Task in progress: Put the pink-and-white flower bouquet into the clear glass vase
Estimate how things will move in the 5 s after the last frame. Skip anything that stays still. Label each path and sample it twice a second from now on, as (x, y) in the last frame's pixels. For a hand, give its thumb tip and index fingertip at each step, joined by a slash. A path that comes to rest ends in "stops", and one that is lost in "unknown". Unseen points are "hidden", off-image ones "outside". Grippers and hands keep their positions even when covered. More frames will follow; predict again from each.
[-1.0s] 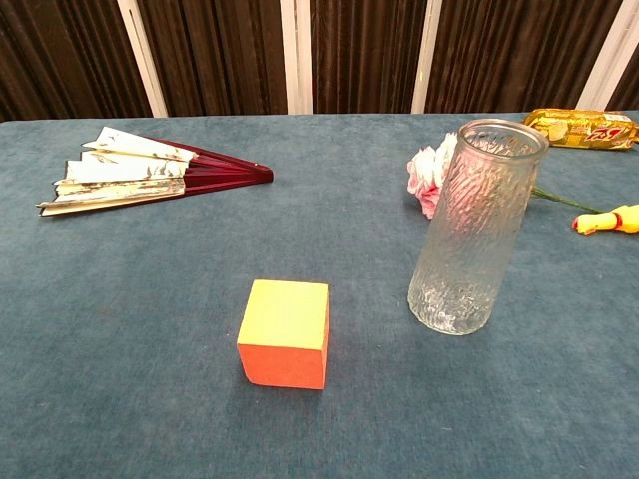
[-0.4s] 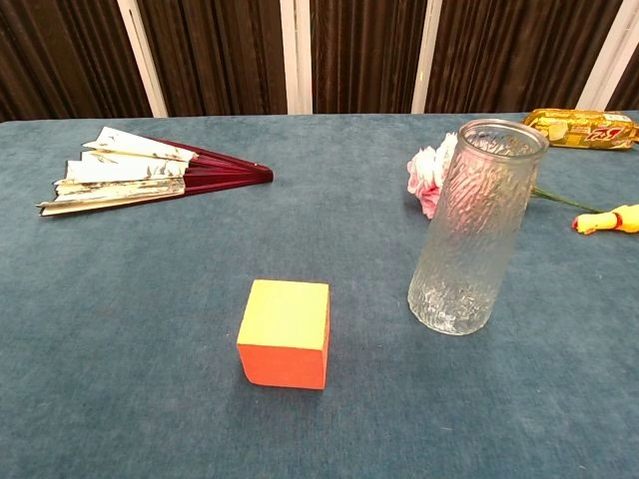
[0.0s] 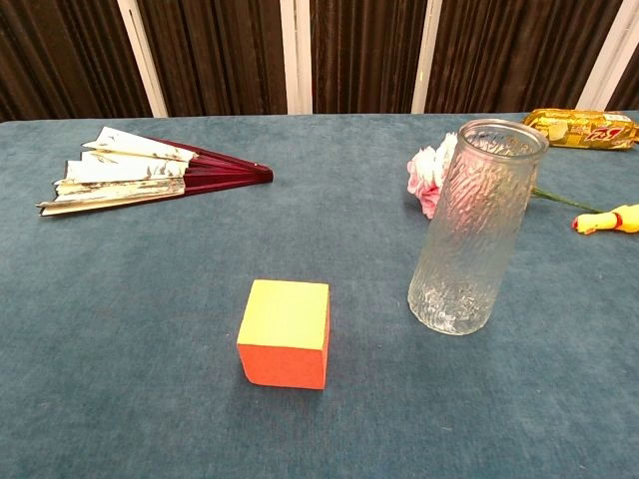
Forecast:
pink-and-white flower bouquet: (484, 182) (484, 182) (484, 182) (484, 182) (484, 182) (484, 182) (481, 184) (474, 152) (503, 50) (530, 6) hidden
robot hand: outside outside (618, 155)/(592, 79) (537, 180)/(512, 104) (519, 199)/(484, 140) (496, 204)/(465, 165) (487, 198)/(468, 176) (496, 151)/(479, 129) outside outside outside

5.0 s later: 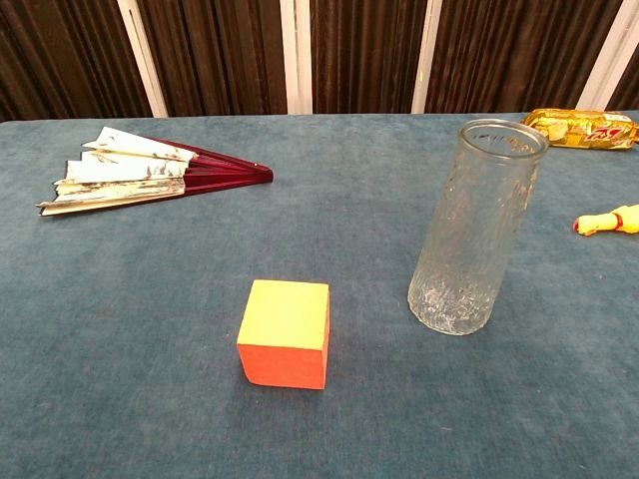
pink-and-white flower bouquet: hidden (578, 15) (547, 20) (506, 20) (477, 20) (483, 25) (500, 39) (513, 54) (515, 72) (509, 80) (496, 82)
robot hand: outside outside outside outside outside outside outside outside (547, 19)/(532, 3) (566, 46)/(554, 18) (602, 90)/(594, 60)

